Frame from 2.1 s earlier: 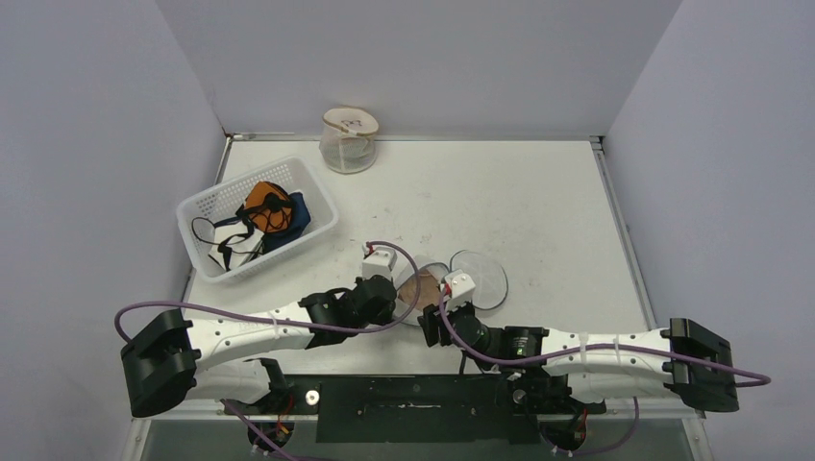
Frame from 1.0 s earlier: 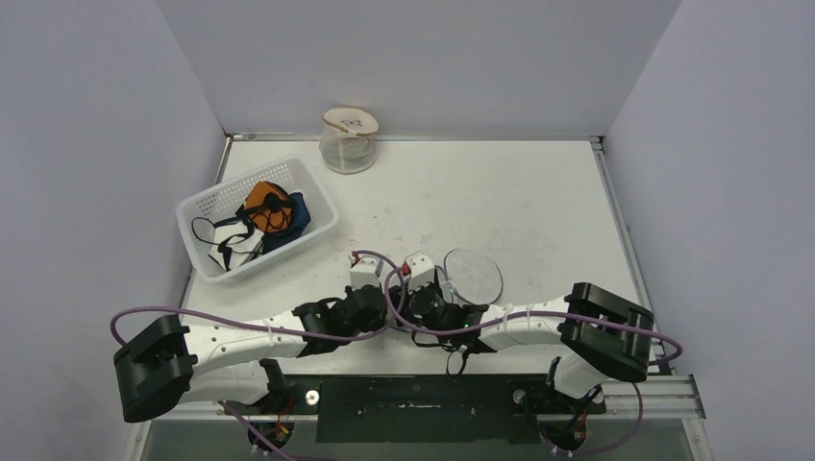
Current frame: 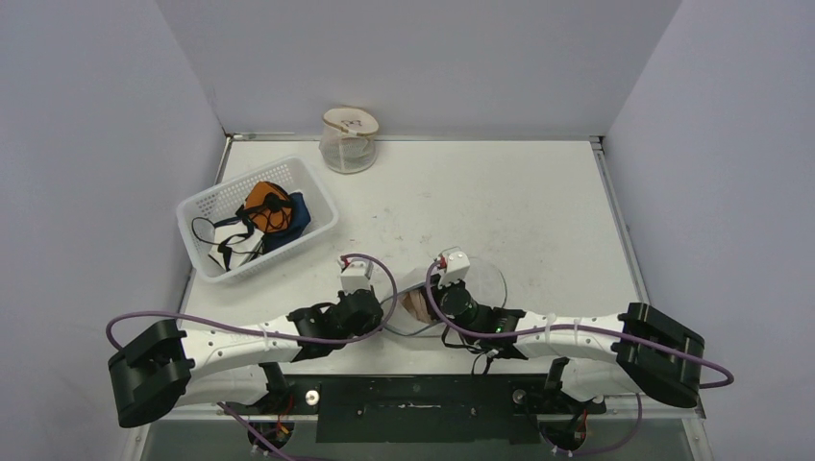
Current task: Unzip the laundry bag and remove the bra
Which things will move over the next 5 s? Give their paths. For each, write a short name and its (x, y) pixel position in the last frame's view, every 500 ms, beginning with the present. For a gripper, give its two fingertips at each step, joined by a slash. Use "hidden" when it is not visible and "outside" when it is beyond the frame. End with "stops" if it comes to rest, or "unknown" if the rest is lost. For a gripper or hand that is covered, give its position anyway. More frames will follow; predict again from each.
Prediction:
robot's left gripper: (379, 310)/(381, 310) (395, 300)/(397, 300) (399, 298)/(400, 298) (396, 296)/(398, 296) (391, 300)/(393, 300) (387, 304)/(389, 304) (388, 309)/(390, 308) (390, 311)/(392, 311) (388, 312)/(390, 312) (389, 306)/(391, 306) (388, 300)/(392, 300)
robot's right gripper: (423, 288)/(427, 287) (414, 293)/(428, 288) (396, 296)/(425, 284) (412, 294)/(439, 283) (406, 296)/(430, 285) (417, 289)/(427, 285) (428, 289)/(444, 284) (401, 301)/(424, 288) (406, 300)/(422, 292) (420, 291)/(424, 289) (422, 297)/(425, 294)

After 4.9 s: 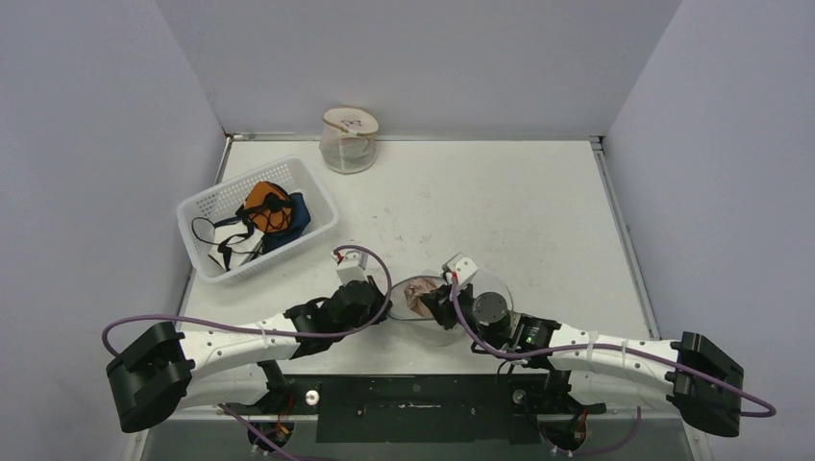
beige bra: (424, 297) (427, 292) (431, 282) (429, 280) (428, 275) (425, 285) (436, 285) (444, 277) (448, 271) (427, 256) (369, 228)
white mesh laundry bag with grey rim: (446, 303) (442, 307) (442, 304) (444, 303) (457, 305) (468, 305) stops
robot's left gripper: (387, 301)/(390, 301) (389, 299)/(393, 299) (388, 298)/(402, 296) (385, 290)/(406, 289) (349, 265)/(377, 254) (407, 256)/(427, 242) (403, 270)/(424, 257) (420, 280)/(438, 269) (436, 270)/(437, 270) (417, 250)/(418, 249) (336, 199)/(338, 198)
robot's right gripper: (422, 296)/(425, 293) (434, 286)/(438, 283) (446, 274)/(450, 272) (434, 265)/(438, 263) (435, 258)/(439, 254) (427, 286)/(431, 281) (422, 290)/(425, 286) (421, 286)/(425, 281) (418, 289)/(424, 282) (389, 319)/(420, 274) (410, 292)/(445, 251)

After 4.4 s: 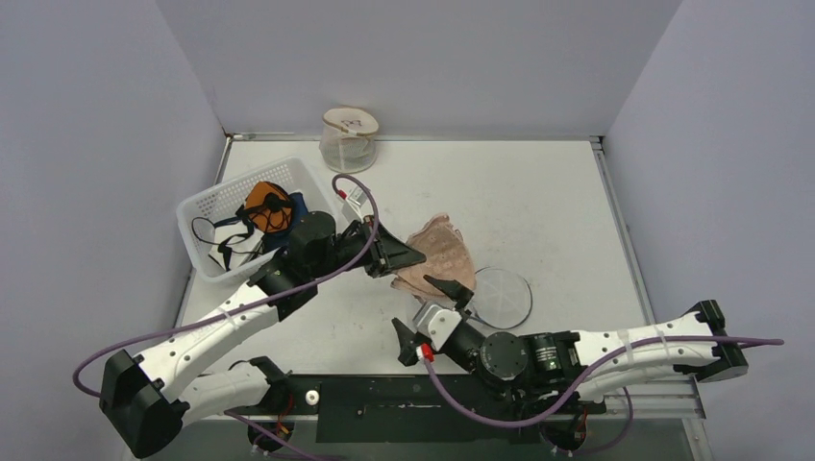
beige bra: (436, 260) (377, 232) (319, 205) (282, 189) (292, 200) (290, 201) stops
robot's left gripper: (423, 257)/(424, 256) (354, 211)/(356, 210) (250, 172)/(252, 170) (270, 190)/(271, 188) (279, 206)/(281, 204) (263, 218)/(281, 197) (272, 175)/(275, 173) (292, 208)/(293, 206) (292, 213)/(293, 212) (321, 203)/(349, 188) (399, 276)/(432, 285)
robot's right gripper: (393, 318)/(423, 275) (408, 299)/(440, 253) (398, 315)/(436, 287) (411, 317)/(448, 295) (418, 315)/(455, 295) (427, 312)/(463, 292) (425, 315)/(461, 294) (428, 314)/(464, 294) (431, 313)/(467, 294) (442, 301)/(482, 286) (465, 280)/(506, 279)

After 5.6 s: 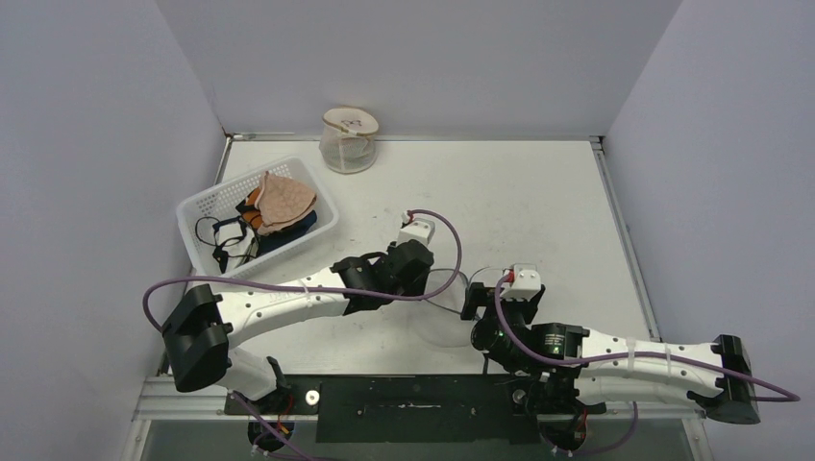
white mesh laundry bag with grey rim: (466, 304) (439, 303) (433, 302) (433, 302) (432, 292) (438, 265) (446, 255) (448, 260) (446, 263) stops
robot's left gripper: (409, 277)/(421, 282) (384, 278)/(386, 279) (369, 290)/(371, 290) (371, 288)/(373, 289) (375, 280)/(377, 281) (390, 246)/(392, 247) (398, 253)/(400, 253) (412, 236)/(415, 236) (408, 253)/(413, 253) (400, 246)/(425, 244) (437, 237)/(463, 232)
robot's right gripper: (468, 288)/(509, 289) (486, 267)/(523, 277) (485, 280)/(516, 292) (485, 283)/(503, 289) (495, 280)/(498, 281) (495, 222)/(499, 222) (484, 214)/(488, 213) (497, 216)/(501, 216) (501, 227)/(505, 227) (495, 235)/(499, 235) (478, 240)/(482, 240)

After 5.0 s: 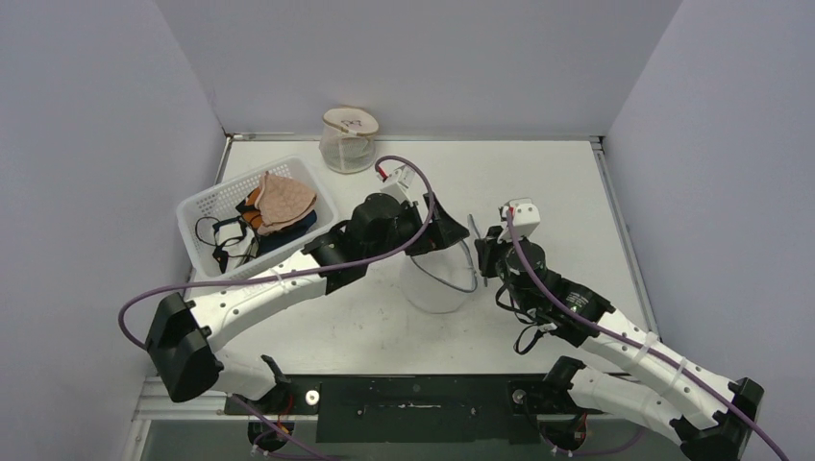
white mesh laundry bag with grey rim: (443, 267) (442, 271) (441, 274) (444, 267) (446, 260) (442, 255) (439, 254) (437, 252) (432, 248) (442, 257) (444, 275)
robot's left gripper: (440, 237)/(467, 231) (454, 241)/(477, 231) (463, 234)/(467, 232) (454, 234)/(456, 233) (435, 241)/(436, 241) (428, 235)/(429, 234) (426, 235)/(427, 234) (424, 235)/(425, 235) (422, 235)/(423, 234) (398, 243)/(419, 236) (391, 231)/(415, 230)
robot's right gripper: (476, 241)/(480, 240) (469, 244)/(473, 243) (464, 247)/(468, 246) (448, 254)/(484, 242) (480, 247)/(509, 253) (474, 261)/(487, 273) (468, 257)/(475, 274) (459, 261)/(463, 271) (457, 258)/(458, 260) (469, 263)/(471, 265) (474, 278)/(476, 279)

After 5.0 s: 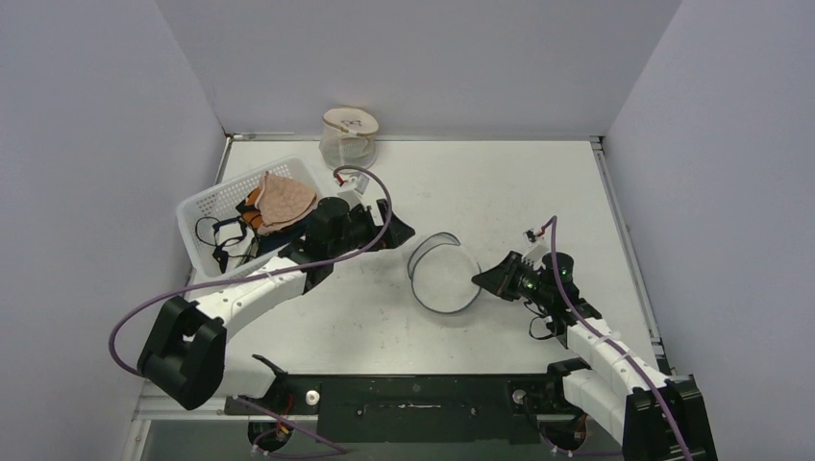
white mesh laundry bag with grey rim: (444, 275) (444, 279) (439, 279) (442, 273) (440, 275) (439, 278) (437, 281) (439, 288) (444, 290) (443, 288) (445, 312)
robot's left gripper: (389, 233)/(413, 231) (401, 250)/(424, 258) (403, 260)/(404, 260) (408, 281)/(409, 281) (404, 281)/(414, 279) (378, 279)/(401, 272) (394, 289)/(415, 282) (407, 278)/(420, 275) (411, 280)/(420, 279) (416, 281)/(420, 280) (416, 305)/(418, 305)
robot's right gripper: (474, 278)/(476, 279) (473, 280)/(475, 280) (469, 278)/(471, 278) (470, 267)/(471, 267) (464, 277)/(465, 277) (465, 280)/(467, 281) (465, 281)/(467, 282) (467, 287)/(469, 288) (471, 291)/(473, 292) (470, 289)/(472, 291) (468, 293)/(477, 297)

